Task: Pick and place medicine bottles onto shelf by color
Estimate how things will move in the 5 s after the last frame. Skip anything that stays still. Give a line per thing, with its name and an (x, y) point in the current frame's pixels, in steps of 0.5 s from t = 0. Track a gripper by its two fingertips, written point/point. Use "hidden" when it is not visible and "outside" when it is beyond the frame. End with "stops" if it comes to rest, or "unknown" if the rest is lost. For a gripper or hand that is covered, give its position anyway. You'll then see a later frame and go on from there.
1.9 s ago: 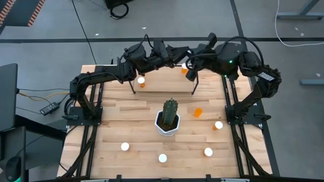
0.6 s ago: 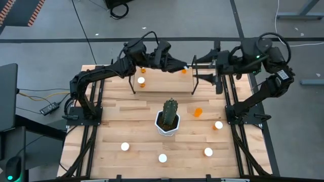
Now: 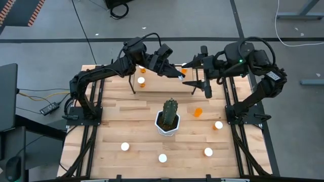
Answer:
white bottle cap: (181, 77) (179, 77) (179, 77) (179, 76) (179, 76) (180, 75) (184, 69) (193, 76) (199, 85) hidden hidden
robot's left gripper: (184, 77)/(181, 75) (184, 79)/(180, 77) (184, 79)/(180, 77) (184, 79)/(180, 77) (184, 79)/(180, 77) (184, 78)/(180, 76) (181, 70)/(177, 68) (176, 64)/(171, 62) (154, 50)/(146, 54) (146, 59)/(142, 64) (146, 62)/(142, 66)
robot's right gripper: (182, 83)/(181, 68) (178, 85)/(177, 70) (178, 84)/(177, 70) (178, 82)/(177, 71) (178, 83)/(177, 71) (178, 82)/(177, 71) (182, 76)/(182, 65) (192, 82)/(194, 74) (196, 93)/(200, 87) (195, 110)/(198, 103) (200, 116)/(203, 110)

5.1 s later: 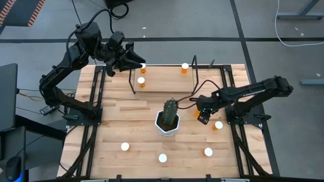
robot's left gripper: (146, 62)/(142, 66) (146, 62)/(142, 66) (146, 36)/(145, 30) stops

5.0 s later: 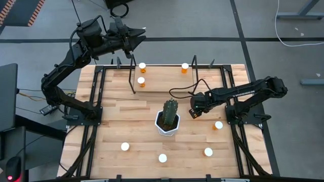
robot's right gripper: (196, 113)/(202, 110) (196, 113)/(202, 109) (195, 113)/(201, 109) (194, 112)/(200, 108) (194, 110)/(200, 107) (195, 111)/(201, 107) (195, 111)/(201, 107) (194, 111)/(200, 107) (193, 111)/(200, 107) (193, 113)/(200, 108) (196, 119)/(203, 115)

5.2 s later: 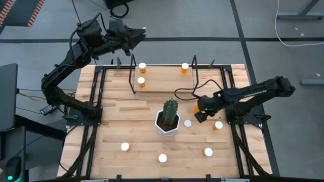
orange bottle with white cap: (218, 126) (218, 126) hidden hidden hidden hidden hidden hidden hidden hidden (183, 77)
robot's left gripper: (146, 35)/(146, 30) (146, 33)/(147, 32) (148, 36)/(148, 36) (149, 39)/(150, 39) (150, 41)/(151, 42) (150, 41)/(151, 42) (150, 40)/(150, 40) (150, 39)/(150, 39) (150, 39)/(150, 40) (150, 38)/(150, 39) (152, 43)/(152, 44)
robot's right gripper: (199, 119)/(205, 115) (212, 128)/(219, 122) (216, 127)/(223, 121) (216, 128)/(223, 123) (215, 129)/(223, 124) (215, 128)/(221, 124) (215, 128)/(221, 124) (214, 128)/(220, 123) (208, 115)/(213, 110) (195, 96)/(200, 90) (183, 78)/(187, 72)

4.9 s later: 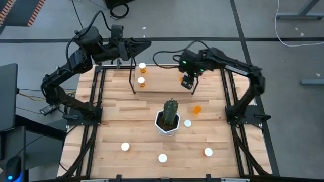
robot's left gripper: (152, 42)/(151, 43) (153, 45)/(152, 46) (153, 44)/(151, 46) (152, 41)/(149, 44) (152, 41)/(149, 44) (152, 44)/(150, 47) (153, 45)/(150, 49) (153, 46)/(150, 49) (153, 46)/(150, 49) (153, 50)/(150, 54) (154, 51)/(150, 55)

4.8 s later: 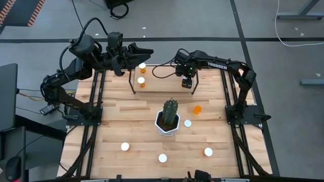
robot's left gripper: (154, 51)/(150, 55) (154, 51)/(150, 56) (147, 56)/(145, 62) (135, 90)/(136, 97) (127, 104)/(126, 112) (127, 123)/(125, 137) (121, 135)/(118, 147) (125, 136)/(122, 149) (125, 140)/(123, 152) (127, 141)/(125, 153) (127, 141)/(125, 153)
robot's right gripper: (185, 84)/(187, 77) (186, 85)/(188, 78) (187, 84)/(190, 77) (189, 81)/(194, 74) (200, 98)/(206, 91) (204, 112)/(210, 105) (207, 118)/(212, 110) (208, 120)/(214, 113) stops

